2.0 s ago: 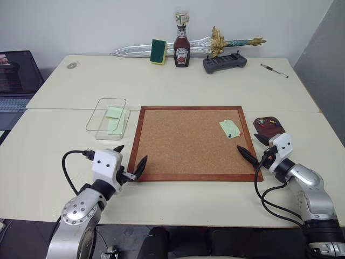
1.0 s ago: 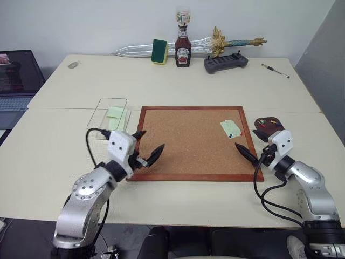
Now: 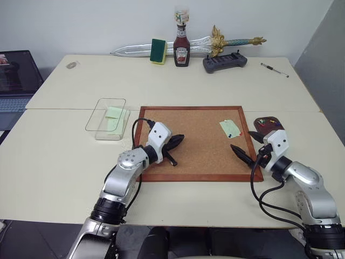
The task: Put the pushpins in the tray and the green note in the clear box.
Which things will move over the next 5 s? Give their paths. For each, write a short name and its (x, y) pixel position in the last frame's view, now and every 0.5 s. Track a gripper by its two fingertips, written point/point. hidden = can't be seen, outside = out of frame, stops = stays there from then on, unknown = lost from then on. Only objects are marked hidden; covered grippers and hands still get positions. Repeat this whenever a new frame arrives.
white pushpin: (225, 121) (226, 121) (226, 121) (226, 121) (225, 120) (225, 114) (252, 104) hidden hidden hidden hidden
left gripper: (183, 135)/(184, 137) (187, 136)/(188, 137) (189, 139)/(190, 140) (190, 140)/(191, 142) (190, 141)/(191, 142) (191, 142)/(192, 143) (193, 143)/(194, 145) stops
right gripper: (230, 144)/(248, 132) (224, 134)/(239, 123) (219, 124)/(232, 114) (220, 121)/(228, 115) (223, 120)/(225, 118) (224, 115)/(225, 113) (251, 104)/(252, 103) (271, 119)/(272, 117) (271, 125)/(272, 123) (260, 127)/(272, 117) (239, 137)/(249, 128)

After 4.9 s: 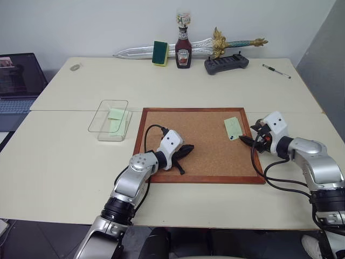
red pushpin: (243, 135) (243, 135) (243, 135) (242, 129) hidden hidden hidden hidden (277, 128) (277, 128) hidden
black pushpin: (232, 138) (232, 138) (232, 138) (233, 138) (233, 138) (233, 138) (233, 138) (233, 138) (233, 138) (233, 138) (234, 126)
green note: (233, 128) (233, 128) (233, 128) (233, 130) (233, 129) (234, 128) (234, 128) (234, 128) (234, 128) (234, 128) (237, 116)
right gripper: (239, 137)/(250, 127) (240, 137)/(246, 131) (241, 136)/(243, 133) (241, 129)/(242, 128) (261, 128)/(262, 127) (272, 129)/(273, 127) (264, 126)/(275, 120) (247, 130)/(260, 122) (235, 137)/(241, 131) (231, 138)/(233, 136) (233, 127)/(234, 125)

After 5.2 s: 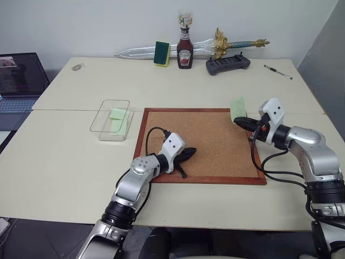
black pushpin: (235, 121) (231, 125) (228, 127) (224, 128) (217, 129) (212, 131) (212, 128) (212, 125) (235, 118) hidden hidden
green note: (238, 110) (233, 114) (230, 117) (226, 117) (219, 119) (214, 124) (211, 130) (209, 135) (202, 132) (198, 128) (194, 123)
left gripper: (196, 148)/(197, 149) (191, 137)/(195, 147) (185, 122)/(194, 141) (195, 111)/(198, 136) (210, 112)/(206, 136) (215, 115)/(211, 135) (213, 124)/(210, 134) (210, 133)/(210, 134) (204, 129)/(204, 130) (199, 125)/(199, 127) (194, 121)/(194, 123)
right gripper: (233, 121)/(234, 119) (229, 125)/(230, 123) (227, 127)/(228, 125) (223, 128)/(223, 127) (216, 130)/(216, 128) (211, 131)/(212, 129) (211, 128)/(212, 126) (211, 126)/(212, 124) (234, 118)/(235, 116) (259, 122)/(260, 119) (261, 125)/(266, 121)

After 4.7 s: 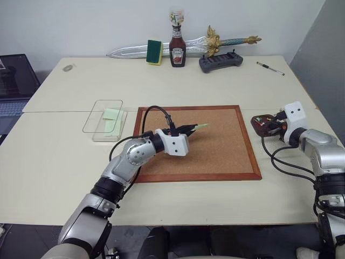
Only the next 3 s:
green note: (198, 127) (192, 119) (186, 112) (162, 104) (104, 104) (96, 110) hidden
left gripper: (198, 125)/(197, 127) (191, 119)/(191, 121) (185, 113)/(185, 114) (161, 107)/(163, 109) (105, 108)/(107, 109) (82, 113)/(95, 112) (97, 112)/(124, 112)
right gripper: (266, 126)/(267, 124) (258, 124)/(266, 119) (250, 121)/(264, 113) (232, 124)/(244, 109) (193, 129)/(201, 107) (178, 133)/(185, 109) (187, 128)/(197, 108)

